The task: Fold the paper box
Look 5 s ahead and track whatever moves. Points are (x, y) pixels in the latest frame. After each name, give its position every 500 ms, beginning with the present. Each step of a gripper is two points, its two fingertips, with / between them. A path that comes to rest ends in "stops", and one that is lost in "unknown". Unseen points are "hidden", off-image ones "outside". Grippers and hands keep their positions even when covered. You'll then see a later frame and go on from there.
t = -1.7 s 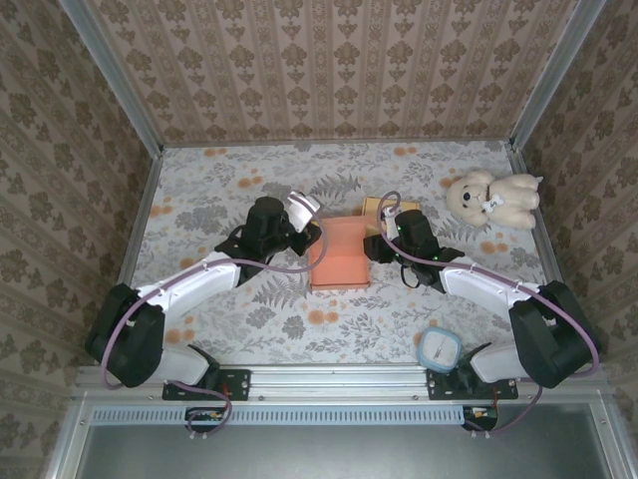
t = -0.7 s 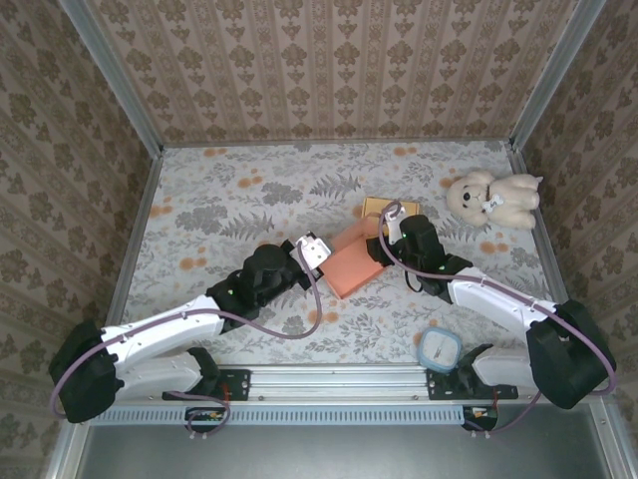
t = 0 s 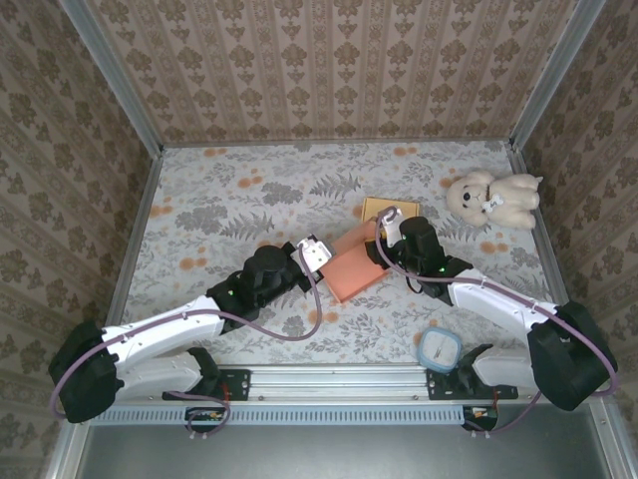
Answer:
pink paper box: (356, 261) (353, 260) (350, 258) (355, 262) (357, 262) (357, 261) (356, 259) (362, 273) (365, 282) stops
robot's left gripper: (327, 247)/(327, 247) (324, 244)/(324, 244) (292, 237)/(309, 244) (302, 246)/(316, 252) (311, 264)/(325, 270) (321, 255)/(326, 257) (325, 248)/(325, 248) (332, 264)/(332, 264) (337, 272)/(337, 272) stops
robot's right gripper: (368, 241)/(379, 236) (369, 239)/(369, 239) (377, 242)/(378, 242) (379, 244)/(379, 244) (386, 246)/(386, 246) (383, 247)/(383, 247) (383, 253)/(383, 253) (388, 265)/(388, 265) (393, 278)/(393, 278) (390, 291)/(399, 290) (401, 294)/(415, 292)

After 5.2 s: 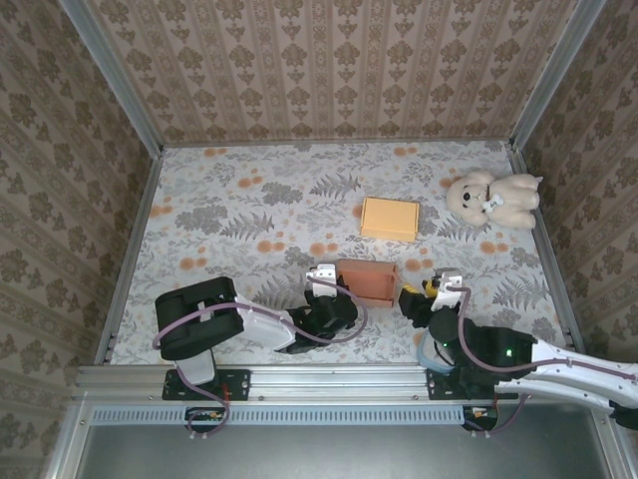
pink paper box: (366, 282) (366, 282) (368, 282) (360, 284) (358, 290) (354, 302) (348, 307) (344, 309) (341, 310) (338, 313) (339, 298)
robot's left gripper: (334, 275)/(335, 275) (334, 276)/(334, 276) (335, 276)/(335, 276) (327, 283)/(340, 286) (317, 291)/(341, 300) (309, 301)/(333, 314) (300, 303)/(324, 315) (291, 298)/(324, 314) (272, 299)/(300, 311) (258, 294)/(286, 302) (268, 289)/(295, 292)
robot's right gripper: (404, 285)/(422, 283) (387, 248)/(413, 245) (372, 261)/(396, 256) (374, 271)/(398, 267) (375, 274)/(398, 270) (374, 275)/(397, 271) (371, 281)/(394, 275) (359, 279)/(383, 271) (346, 285)/(370, 276) (340, 299)/(362, 288) (339, 285)/(360, 275)

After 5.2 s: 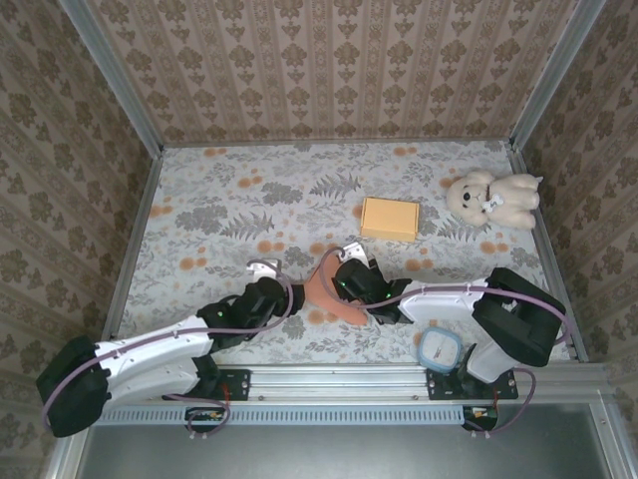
robot's left gripper: (271, 285)/(297, 287) (291, 278)/(312, 279) (295, 284)/(316, 288) (293, 288)/(314, 292) (285, 282)/(312, 287) (278, 278)/(311, 274) (288, 285)/(319, 277) (288, 285)/(315, 278) (288, 284)/(315, 277) (275, 278)/(308, 273) (284, 272)/(316, 270)
robot's right gripper: (340, 276)/(362, 266) (337, 272)/(358, 263) (336, 271)/(357, 262) (334, 269)/(355, 261) (332, 267)/(353, 260) (332, 266)/(353, 259) (332, 266)/(353, 259) (334, 269)/(355, 262) (350, 282)/(372, 276) stops

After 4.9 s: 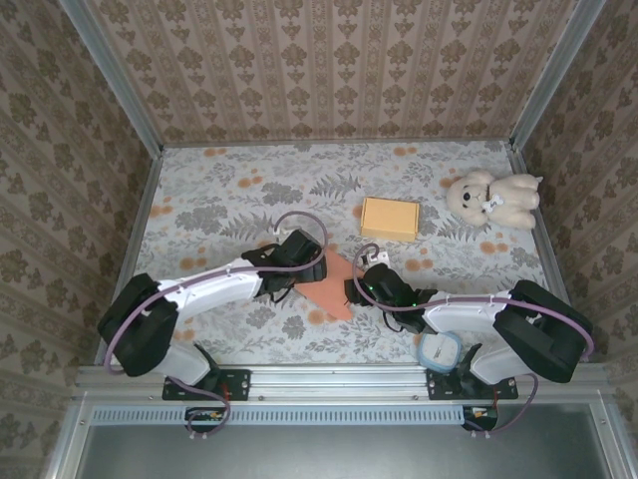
pink paper box: (332, 282) (333, 281) (333, 282) (334, 284) (334, 285) (333, 287) (332, 290) (331, 294) stops
robot's left gripper: (284, 268)/(316, 265) (289, 272)/(319, 271) (295, 273)/(322, 273) (294, 273)/(322, 274) (295, 280)/(323, 279) (301, 286)/(322, 283) (302, 291)/(323, 287) (296, 294)/(321, 290) (287, 297)/(321, 292) (290, 310)/(322, 306) (294, 318)/(323, 315)
robot's right gripper: (350, 281)/(372, 276) (350, 281)/(372, 277) (350, 281)/(371, 276) (350, 281)/(371, 276) (351, 282)/(373, 277) (352, 282)/(374, 277) (352, 281)/(375, 277) (358, 280)/(382, 275) (359, 290)/(380, 285) stops

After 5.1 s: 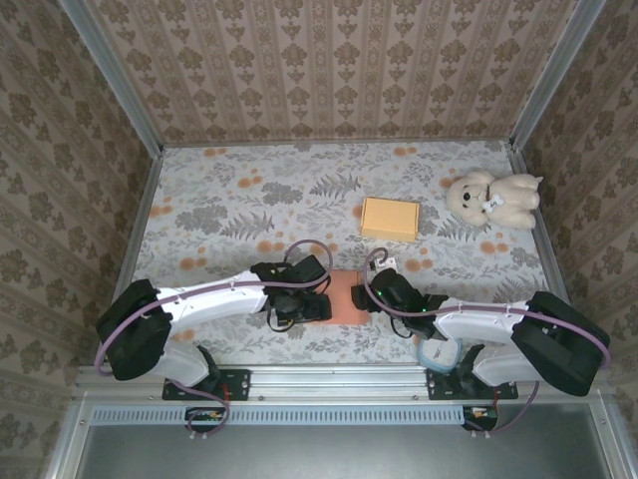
pink paper box: (336, 296) (336, 296) (336, 292) (338, 283) (339, 282) (340, 281) (340, 282) stops
robot's left gripper: (296, 319)/(323, 315) (302, 321)/(323, 316) (301, 311)/(321, 303) (309, 301)/(330, 292) (311, 302)/(336, 291) (316, 303)/(342, 293) (314, 303)/(339, 294) (304, 302)/(331, 297) (310, 304)/(336, 298) (310, 305)/(337, 299) (312, 310)/(341, 302)
robot's right gripper: (356, 289)/(376, 284) (356, 287)/(376, 283) (351, 288)/(371, 285) (349, 283)/(370, 281) (347, 279)/(367, 278) (350, 280)/(370, 279) (350, 281)/(370, 280) stops

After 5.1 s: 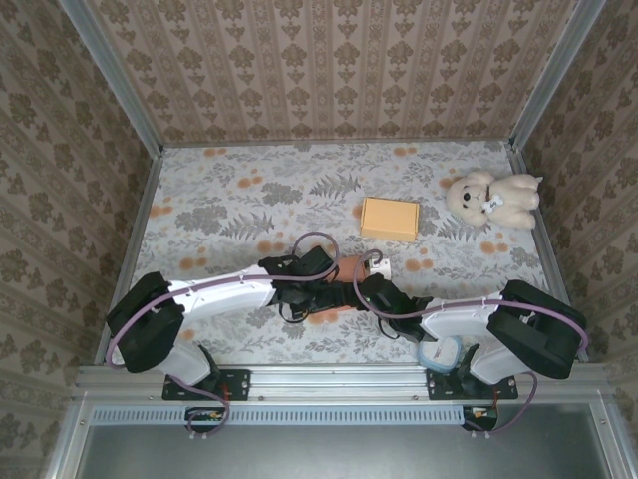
robot's left gripper: (312, 310)/(341, 302) (312, 309)/(339, 302) (309, 312)/(334, 305) (311, 311)/(335, 305) (311, 311)/(335, 305) (311, 311)/(335, 304) (310, 310)/(334, 304) (307, 300)/(334, 292) (305, 297)/(335, 281) (311, 300)/(338, 278) (312, 299)/(339, 275)
robot's right gripper: (348, 284)/(368, 282) (348, 284)/(368, 282) (348, 285)/(369, 283) (348, 285)/(369, 283) (353, 287)/(375, 283) (354, 293)/(374, 288) (362, 302)/(382, 298) (360, 301)/(381, 296) (363, 291)/(384, 287) stops

